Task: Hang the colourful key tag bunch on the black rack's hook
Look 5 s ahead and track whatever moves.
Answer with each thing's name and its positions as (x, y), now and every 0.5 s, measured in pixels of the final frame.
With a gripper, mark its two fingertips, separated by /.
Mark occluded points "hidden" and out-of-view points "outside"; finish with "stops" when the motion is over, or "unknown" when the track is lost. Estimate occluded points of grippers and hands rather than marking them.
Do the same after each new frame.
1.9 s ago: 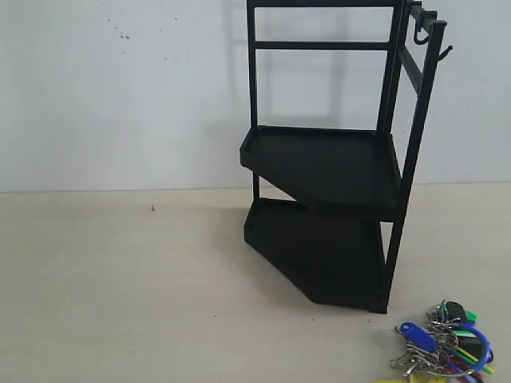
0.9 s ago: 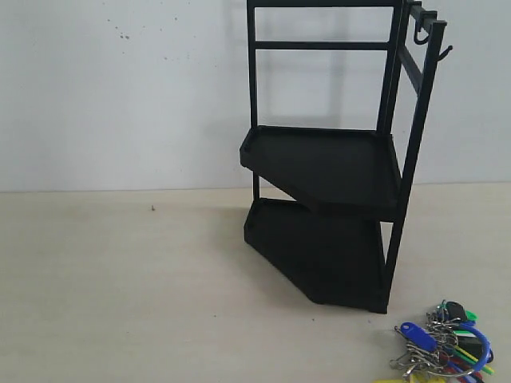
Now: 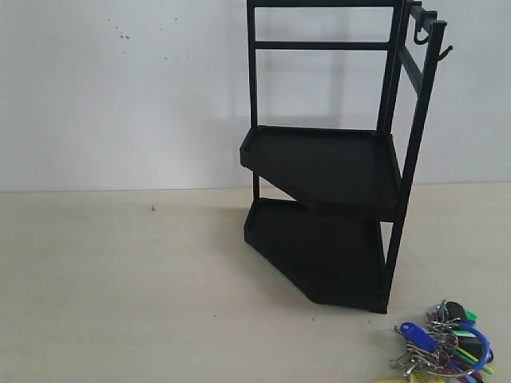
colourful key tag bunch: (442, 348) (442, 348) (442, 348) (442, 348) (445, 339) (452, 311) (462, 286) (474, 274) (477, 276) (471, 271) (468, 259)
black gripper: outside (465, 279)/(506, 329) (447, 294)/(488, 340) (429, 308)/(470, 351) (429, 296)/(470, 335) (450, 247)/(489, 282) (469, 204)/(502, 235) (481, 192)/(508, 217) (480, 201)/(507, 221) (472, 193)/(500, 214) (474, 185)/(502, 204)

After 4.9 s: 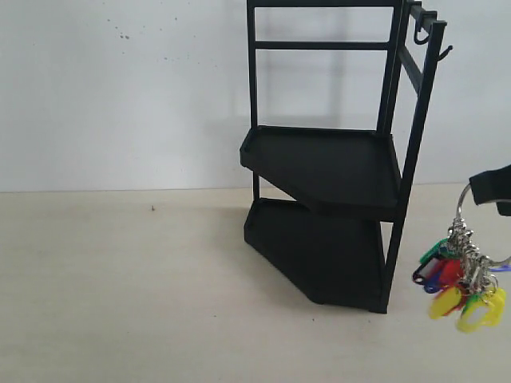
colourful key tag bunch: (467, 263) (471, 243) (466, 158) (472, 133) (455, 115) (446, 96) (439, 106) (430, 115) (416, 123) (412, 132) (411, 141)
black gripper: (472, 190)/(500, 208) (482, 164)/(509, 188) (499, 67)/(509, 85) (494, 49)/(507, 67) (468, 44)/(497, 61) (461, 29)/(488, 47) (452, 32)/(477, 53) (433, 35)/(457, 55) (428, 31)/(455, 57) (458, 28)/(469, 60) (498, 25)/(486, 64)

